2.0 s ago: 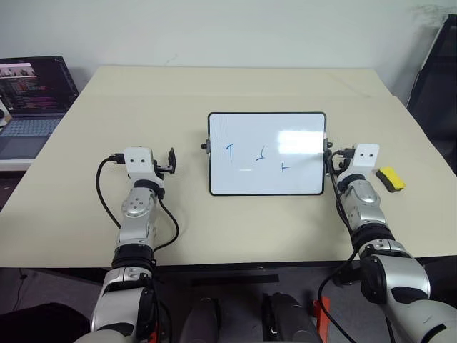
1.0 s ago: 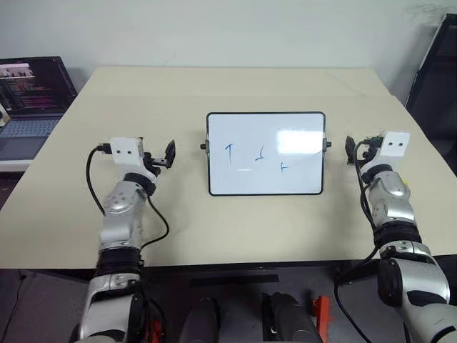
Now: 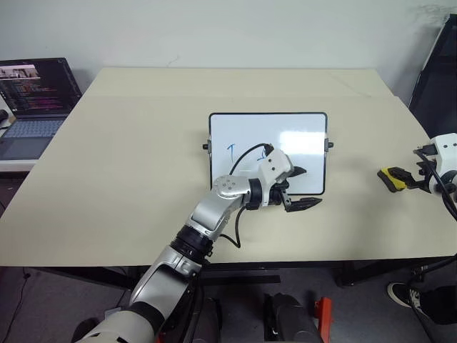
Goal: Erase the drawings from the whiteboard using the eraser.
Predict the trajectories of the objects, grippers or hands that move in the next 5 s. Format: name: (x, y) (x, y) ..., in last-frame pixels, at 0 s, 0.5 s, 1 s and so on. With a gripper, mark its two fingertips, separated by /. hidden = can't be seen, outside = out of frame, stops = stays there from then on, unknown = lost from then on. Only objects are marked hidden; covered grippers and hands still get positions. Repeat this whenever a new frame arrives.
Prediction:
yellow and black eraser: (391, 179) (391, 179) (390, 179) (381, 177) (376, 164) (354, 121) (251, 114) (235, 131) (232, 136) (235, 167) (233, 142)
left gripper: (307, 171)/(323, 199) (308, 180)/(322, 210) (301, 181)/(315, 209) (297, 182)/(311, 210) (285, 161)/(301, 190) (199, 140)/(219, 165) (179, 161)/(200, 184) (184, 166)/(205, 190) (186, 164)/(206, 189) stops
right gripper: (387, 169)/(414, 161) (382, 174)/(408, 170) (380, 179)/(392, 176) (376, 177)/(386, 174) (371, 165)/(382, 160) (352, 124)/(363, 117) (248, 120)/(258, 108) (233, 136)/(240, 126) (231, 141)/(237, 131) (236, 172)/(238, 161) (233, 147)/(237, 136)

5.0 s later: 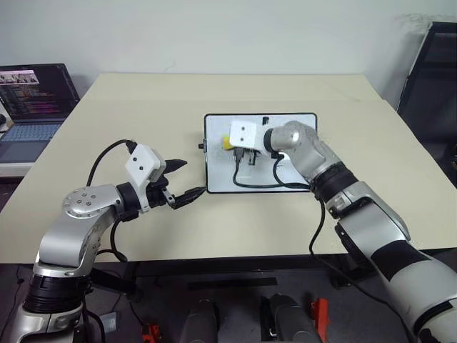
yellow and black eraser: (233, 142) (238, 126) (224, 166) (227, 148) (245, 131) (276, 132) (317, 120) (343, 118) (339, 126) (332, 126) (283, 134)
left gripper: (188, 162)/(207, 187) (188, 162)/(208, 187) (190, 162)/(209, 187) (191, 161)/(210, 187) (191, 160)/(210, 185) (191, 158)/(210, 184) (188, 154)/(207, 180) (188, 152)/(207, 179) (188, 149)/(207, 176) (187, 149)/(206, 177) (190, 154)/(208, 181)
right gripper: (233, 147)/(237, 136) (236, 131)/(241, 121) (225, 171)/(227, 161) (227, 153)/(230, 143) (244, 136)/(248, 126) (275, 137)/(281, 126) (316, 125)/(323, 115) (342, 123)/(350, 112) (340, 131)/(346, 121) (332, 131)/(338, 121) (282, 141)/(288, 129)

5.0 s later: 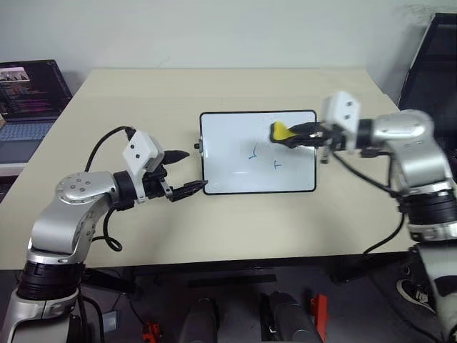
yellow and black eraser: (283, 134) (263, 138) (261, 138) (256, 171) (261, 135) (254, 161) (257, 150) (271, 142) (301, 136) (330, 130) (319, 131)
right gripper: (282, 141)/(288, 129) (261, 144)/(268, 133) (261, 144)/(264, 132) (257, 176)/(258, 165) (261, 141)/(264, 129) (255, 166)/(256, 155) (257, 156)/(260, 145) (271, 148)/(276, 136) (300, 141)/(306, 131) (329, 135)/(335, 125) (319, 136)/(325, 126)

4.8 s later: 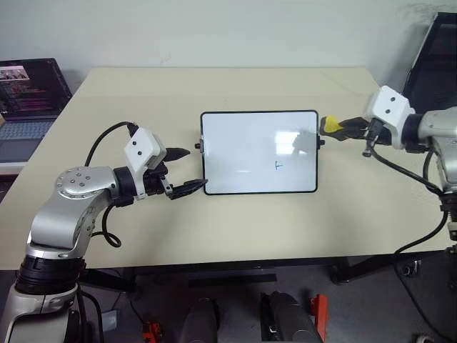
yellow and black eraser: (333, 128) (299, 136) (279, 166) (275, 181) (287, 154) (333, 140) (398, 160) (397, 180) (391, 182) stops
left gripper: (191, 152)/(208, 180) (192, 155)/(210, 183) (193, 156)/(210, 184) (192, 156)/(209, 182) (196, 154)/(213, 181) (234, 158)/(249, 189) (293, 165)/(305, 198) (297, 167)/(309, 199) (292, 167)/(305, 198) (239, 109)/(264, 132) (124, 126)/(160, 126)
right gripper: (333, 133)/(339, 123) (299, 142)/(303, 131) (280, 171)/(281, 160) (277, 186)/(277, 175) (286, 159)/(291, 149) (332, 144)/(340, 136) (396, 161)/(405, 155) (394, 178)/(404, 173) (383, 173)/(403, 165) (336, 133)/(364, 121) (328, 142)/(358, 139)

